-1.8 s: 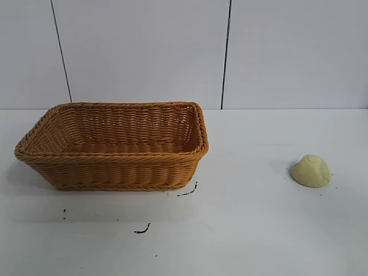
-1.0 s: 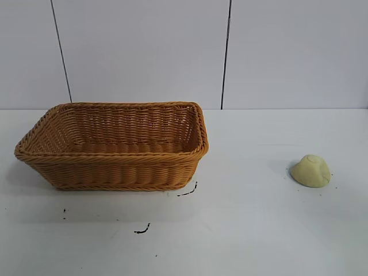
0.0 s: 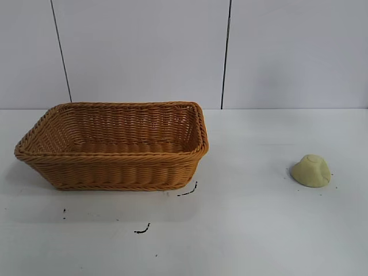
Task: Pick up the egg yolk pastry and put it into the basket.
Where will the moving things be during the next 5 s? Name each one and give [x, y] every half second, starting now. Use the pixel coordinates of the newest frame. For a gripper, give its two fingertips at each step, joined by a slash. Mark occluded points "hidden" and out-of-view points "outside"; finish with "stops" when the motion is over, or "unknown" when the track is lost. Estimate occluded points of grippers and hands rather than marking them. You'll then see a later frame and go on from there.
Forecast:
pale yellow egg yolk pastry: [311, 171] [311, 171] [311, 171] [311, 171] [311, 171] [311, 170] [312, 169] [312, 168] [303, 123] [293, 76] [264, 62]
black robot gripper: outside [320, 94]/[367, 93] [296, 136]/[346, 136] [292, 152]/[340, 152] [287, 167]/[333, 167] [291, 171]/[330, 169] [297, 172]/[327, 166] [303, 172]/[325, 164] [294, 128]/[316, 118] [285, 81]/[307, 71] [256, 67]/[278, 57]

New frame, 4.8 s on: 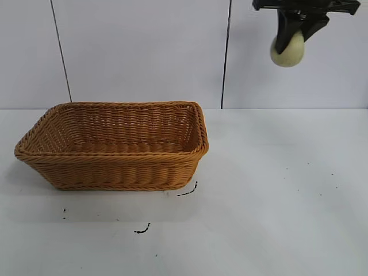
pale yellow egg yolk pastry: [287, 48] [229, 82] [171, 116] [124, 144] stops
black robot gripper: [279, 53]/[301, 43] [221, 87]/[242, 78] [164, 120]/[183, 113] [115, 142]/[137, 135] [103, 114]/[141, 105] [130, 80]/[171, 75] [226, 67]/[265, 65] [300, 74]/[341, 75] [314, 74]/[360, 75] outside outside

